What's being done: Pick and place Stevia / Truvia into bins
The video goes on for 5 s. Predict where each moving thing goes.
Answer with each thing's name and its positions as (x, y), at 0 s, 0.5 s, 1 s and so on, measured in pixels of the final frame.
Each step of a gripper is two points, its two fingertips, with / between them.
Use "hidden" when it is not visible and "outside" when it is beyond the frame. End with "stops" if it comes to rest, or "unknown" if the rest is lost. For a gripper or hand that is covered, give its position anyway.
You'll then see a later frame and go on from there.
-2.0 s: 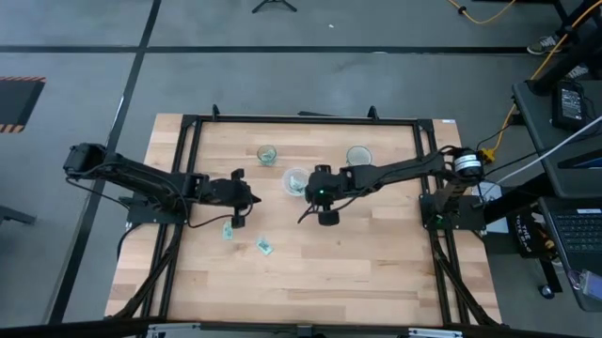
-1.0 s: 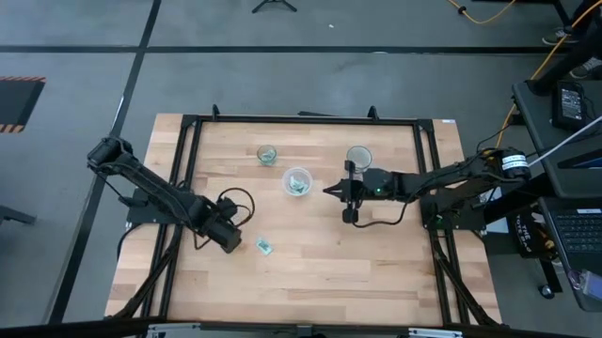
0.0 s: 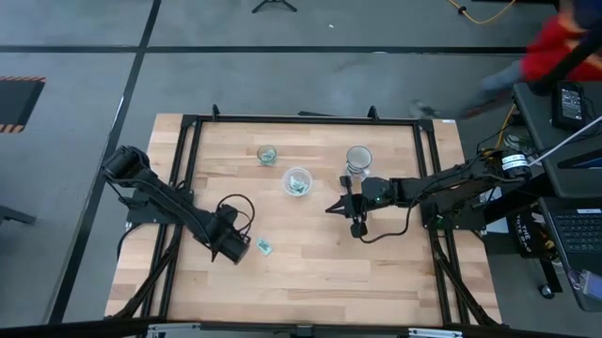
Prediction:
robot's left gripper: (222, 232)/(231, 236) (224, 235)/(234, 239) (223, 234)/(233, 238) (225, 235)/(233, 238) (225, 236)/(233, 238) (231, 239)/(232, 239) (235, 239)/(236, 239) (248, 233)/(248, 233) (256, 226)/(256, 226) (263, 209)/(263, 209) (268, 192)/(268, 192)

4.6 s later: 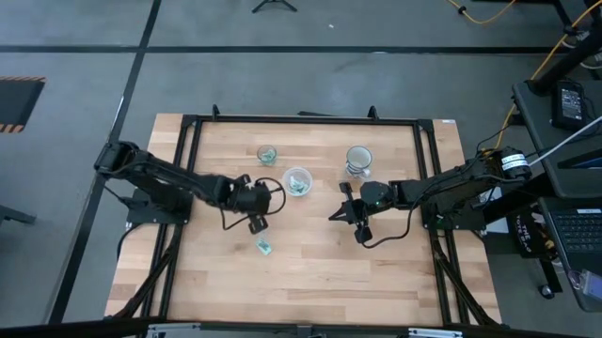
robot's left gripper: (264, 205)/(264, 206) (267, 187)/(267, 187) (265, 167)/(265, 167) (264, 156)/(264, 156) (264, 156)/(264, 156) (264, 156)/(264, 156) (264, 157)/(264, 157) (262, 154)/(264, 157) (264, 146)/(265, 150) stops
robot's right gripper: (329, 221)/(329, 220) (329, 216)/(329, 216) (326, 198)/(325, 198) stops

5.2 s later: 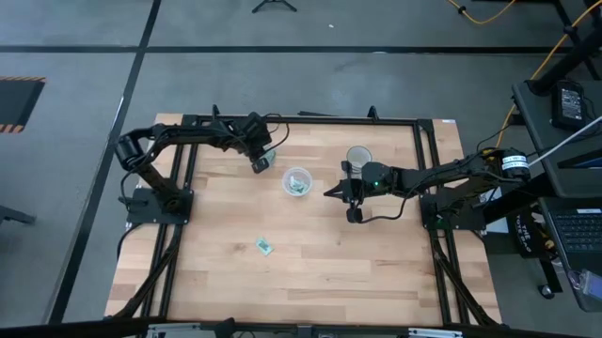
robot's left gripper: (265, 153)/(265, 153) (264, 157)/(264, 157) (267, 154)/(267, 154) (268, 154)/(268, 154) (268, 178)/(268, 178) (261, 203)/(261, 203) (260, 215)/(260, 215) (254, 238)/(254, 238) (250, 245)/(250, 245) (253, 235)/(254, 242) (261, 233)/(262, 243)
robot's right gripper: (324, 195)/(324, 195) (324, 195)/(324, 195) (324, 195)/(324, 195) (324, 195)/(324, 195) (324, 195)/(324, 195) (324, 195)/(324, 195) (325, 196)/(325, 196) (324, 211)/(324, 211) (326, 223)/(326, 223) (328, 231)/(328, 231) (328, 231)/(328, 231)

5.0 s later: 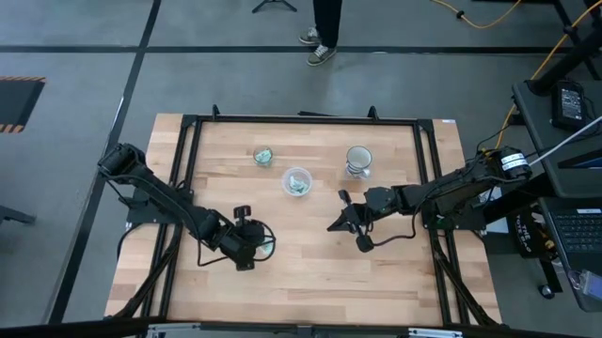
green sweetener packet: (264, 246) hidden hidden hidden (267, 250) (268, 239) (281, 223) (294, 207) (302, 195) (306, 187) (308, 184)
robot's left gripper: (261, 233)/(262, 243) (260, 237)/(258, 247) (259, 241)/(258, 250) (258, 247)/(258, 247) (258, 245)/(258, 245) (263, 232)/(263, 232) (279, 226)/(279, 227) (294, 210)/(294, 210) (301, 193)/(301, 193) (303, 185)/(303, 185) (304, 184)/(304, 184)
robot's right gripper: (328, 231)/(328, 231) (328, 231)/(328, 231) (328, 231)/(328, 231) (328, 231)/(328, 231) (328, 232)/(328, 231) (328, 232)/(328, 231) (327, 233)/(327, 233) (322, 216)/(322, 214) (320, 209)/(320, 199) (318, 197)/(320, 186) (317, 195)/(319, 183)

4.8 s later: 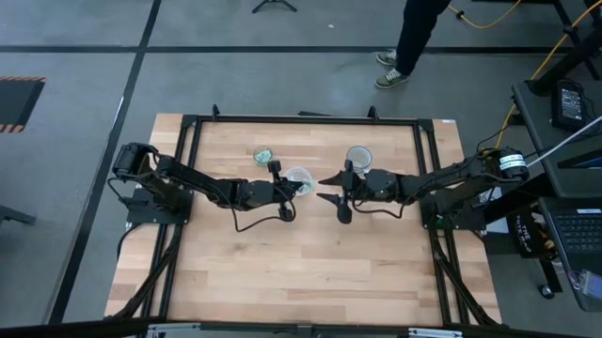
green sweetener packet: (308, 183) (309, 185) (307, 188) (305, 188) (304, 190) (302, 189) (299, 188) stops
robot's left gripper: (304, 183)/(304, 183) (306, 184)/(306, 184) (305, 188)/(305, 188) (301, 187)/(301, 187) (299, 187)/(299, 188) (295, 186)/(296, 190) (294, 201)/(294, 203) (289, 203)/(289, 203) (289, 203)/(289, 203) (284, 194)/(284, 194) (257, 180)/(257, 180)
robot's right gripper: (317, 195)/(318, 183) (313, 196)/(315, 185) (306, 196)/(308, 184) (308, 191)/(309, 190) (309, 191)/(309, 191) (309, 191)/(309, 191) (309, 184)/(309, 184) (297, 186)/(297, 186) (297, 188)/(297, 183) (304, 174)/(304, 174) (325, 171)/(325, 171)

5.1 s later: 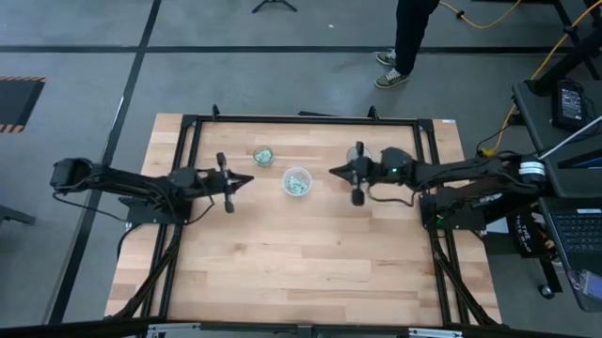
robot's left gripper: (255, 178)/(255, 178) (247, 172)/(247, 172) (240, 172)/(240, 172) stops
robot's right gripper: (328, 171)/(328, 171) (350, 167)/(350, 167) (357, 172)/(357, 172) (361, 175)/(361, 175) (372, 177)/(372, 177) (378, 180)/(378, 180) (377, 184)/(377, 184) (377, 188)/(377, 187) stops

